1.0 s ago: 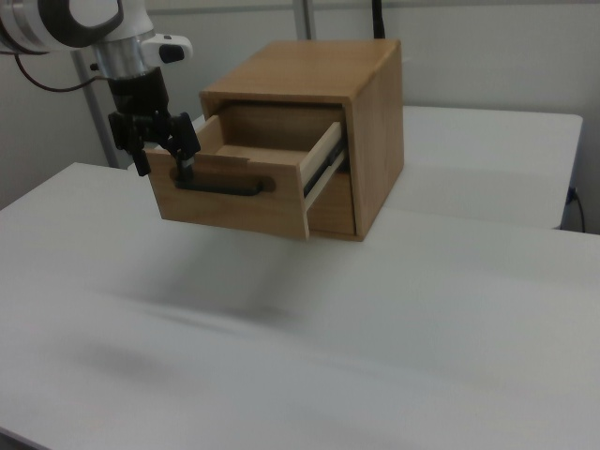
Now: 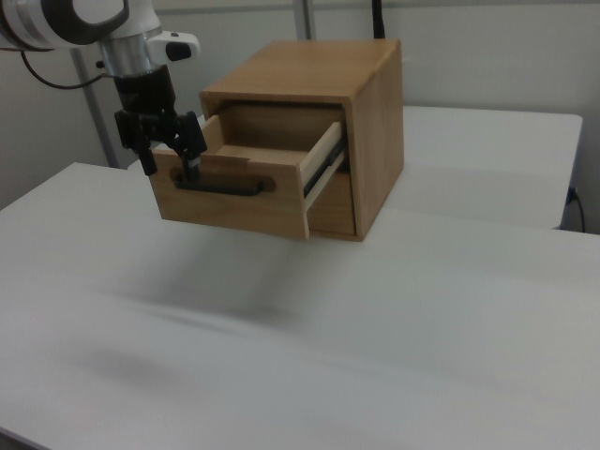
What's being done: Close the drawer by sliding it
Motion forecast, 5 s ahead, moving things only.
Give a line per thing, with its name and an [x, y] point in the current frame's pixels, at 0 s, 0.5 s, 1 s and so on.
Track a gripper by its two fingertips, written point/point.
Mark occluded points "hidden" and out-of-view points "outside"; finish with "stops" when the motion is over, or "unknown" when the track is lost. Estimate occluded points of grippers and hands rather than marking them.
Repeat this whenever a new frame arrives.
wooden drawer with black handle: [249, 173] [249, 173] [249, 173] [249, 173] [249, 173] [249, 173] [249, 173] [253, 168] [257, 162] [261, 156] [268, 148]
gripper: [195, 180]/[155, 175] [194, 179]/[155, 173] [192, 180]/[152, 174] [192, 180]/[152, 174] [190, 180]/[151, 174] [188, 180]/[148, 175] [171, 185]/[154, 184] [173, 205]/[172, 205] [206, 211]/[206, 211] [234, 196]/[233, 195] [251, 179]/[250, 179]

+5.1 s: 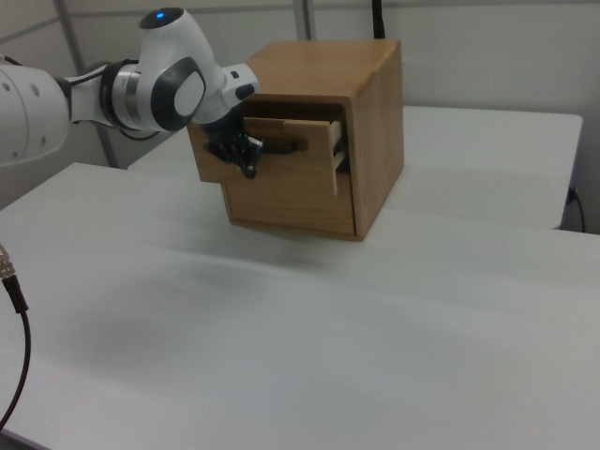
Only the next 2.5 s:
wooden drawer with black handle: [269, 146] [273, 142] [277, 138] [280, 134] stops
gripper: [254, 175]/[252, 175] [253, 152]/[251, 151] [251, 140]/[249, 140] [254, 146]/[250, 145] [224, 169]/[202, 166] [196, 168]/[157, 163]

